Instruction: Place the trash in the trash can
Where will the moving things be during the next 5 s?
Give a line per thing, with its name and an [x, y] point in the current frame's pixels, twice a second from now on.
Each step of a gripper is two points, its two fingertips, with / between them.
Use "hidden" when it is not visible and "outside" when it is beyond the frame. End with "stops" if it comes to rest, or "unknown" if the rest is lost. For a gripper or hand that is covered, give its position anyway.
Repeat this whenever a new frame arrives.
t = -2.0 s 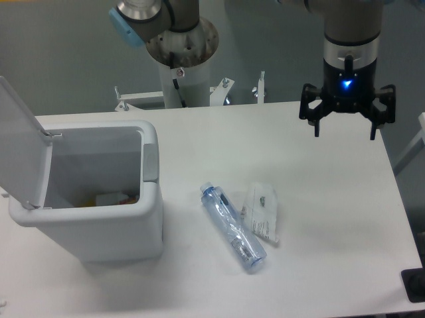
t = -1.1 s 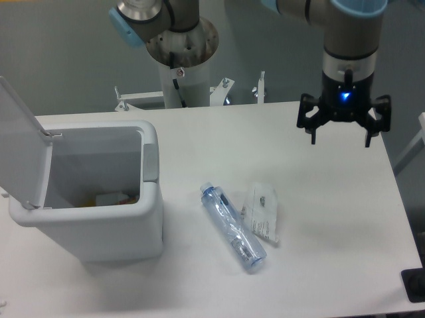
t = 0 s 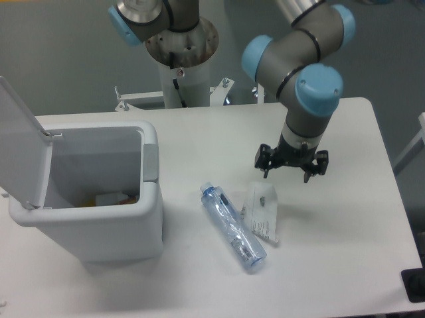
white plastic wrapper: [262, 212] [262, 212] [262, 212] [268, 213] [294, 222] [307, 226] [276, 214] [181, 182] [103, 172] [89, 178] [105, 198]
gripper: [304, 179]/[266, 174] [293, 191]/[257, 189] [282, 197]/[265, 196] [280, 193]/[280, 193] [304, 190]/[304, 190] [321, 202]/[321, 202] [284, 172]/[284, 172] [187, 136]/[187, 136] [99, 132]/[99, 132] [91, 139]/[69, 132] [116, 140]/[61, 122]

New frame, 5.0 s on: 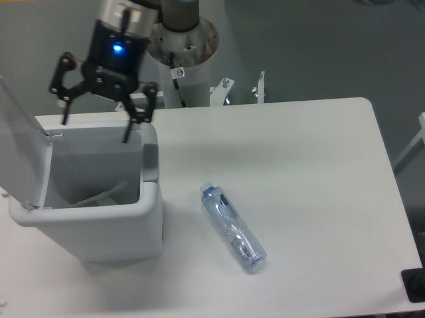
clear plastic bottle: [233, 228] [233, 228] [233, 228] [233, 228] [233, 228] [233, 228] [233, 228] [233, 228] [234, 226] [240, 223] [249, 224]
gripper: [116, 140]/[61, 122] [237, 152]/[186, 148] [303, 199]/[256, 207] [309, 212]/[267, 222] [291, 230]/[253, 239] [268, 243]/[232, 251] [268, 245]/[233, 255] [270, 251]/[236, 262] [263, 253]/[240, 261] stops

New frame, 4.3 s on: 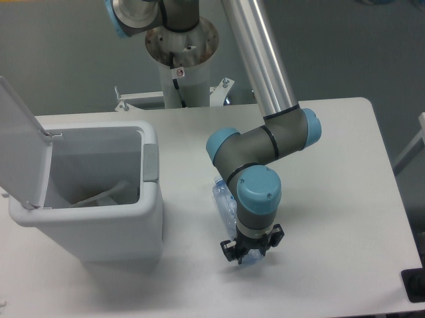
clear plastic bottle: [237, 223] [246, 224] [255, 225] [264, 226] [274, 230] [249, 210] [177, 177] [79, 178] [71, 180] [87, 192] [98, 201]
gripper: [262, 253]/[240, 260] [262, 252]/[241, 259] [264, 253]/[244, 259] [294, 258]/[270, 265] [315, 270]/[286, 277] [295, 230]/[257, 231] [208, 197]/[163, 193] [85, 201]/[43, 190] [64, 207]/[16, 191] [96, 201]/[32, 182] [250, 195]/[186, 192]

